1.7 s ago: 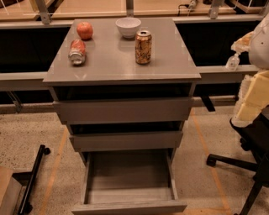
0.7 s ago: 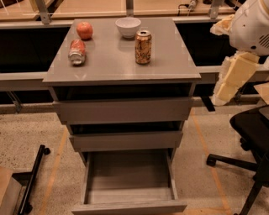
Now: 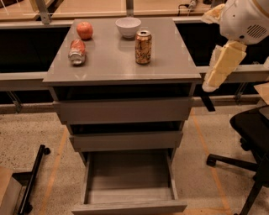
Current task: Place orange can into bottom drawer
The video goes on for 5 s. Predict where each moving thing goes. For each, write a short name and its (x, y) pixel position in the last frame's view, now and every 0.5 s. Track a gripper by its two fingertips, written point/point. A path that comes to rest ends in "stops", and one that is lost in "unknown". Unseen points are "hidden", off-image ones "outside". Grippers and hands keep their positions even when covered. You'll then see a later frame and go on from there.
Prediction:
orange patterned can: (143, 47) (143, 47) (143, 47) (143, 47) (143, 47) (143, 47) (143, 47) (143, 47) (142, 47) (138, 47) (138, 45)
robot gripper: (207, 88)/(202, 19) (188, 83)/(192, 21) (171, 73)/(182, 20) (160, 65)/(175, 19) (158, 64)/(174, 20) (149, 64)/(169, 26) (140, 64)/(164, 33) (134, 63)/(155, 37) (129, 62)/(147, 40) (129, 57)/(139, 43) (130, 55)/(139, 41)

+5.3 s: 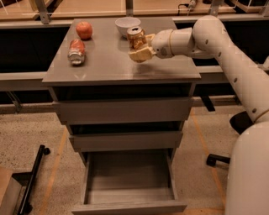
orange patterned can: (137, 45) (142, 45) (148, 49) (151, 63) (148, 68) (140, 89) (136, 111) (136, 127) (135, 135) (133, 138) (132, 144)
robot gripper: (130, 55)/(139, 39) (134, 57)/(144, 39) (140, 63)/(150, 43) (142, 76)/(153, 56) (140, 81)/(151, 61) (132, 102)/(143, 83) (129, 123)/(138, 105) (129, 138)/(138, 122) (127, 145)/(137, 130) (125, 148)/(135, 133) (125, 154)/(134, 139)

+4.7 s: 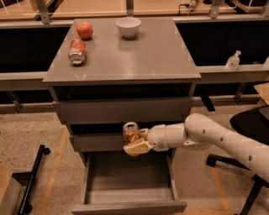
orange patterned can: (132, 139) (131, 147) (131, 155) (131, 157) (127, 161) (124, 165) (123, 167) (122, 169) (122, 171) stops
robot gripper: (125, 149)/(134, 134) (124, 156)/(133, 142) (124, 164)/(133, 150) (124, 166)/(133, 153) (120, 169)/(129, 157) (117, 172)/(126, 161) (117, 174)/(125, 163) (117, 176)/(125, 165) (117, 178)/(125, 167) (117, 180)/(125, 169) (117, 181)/(124, 169)

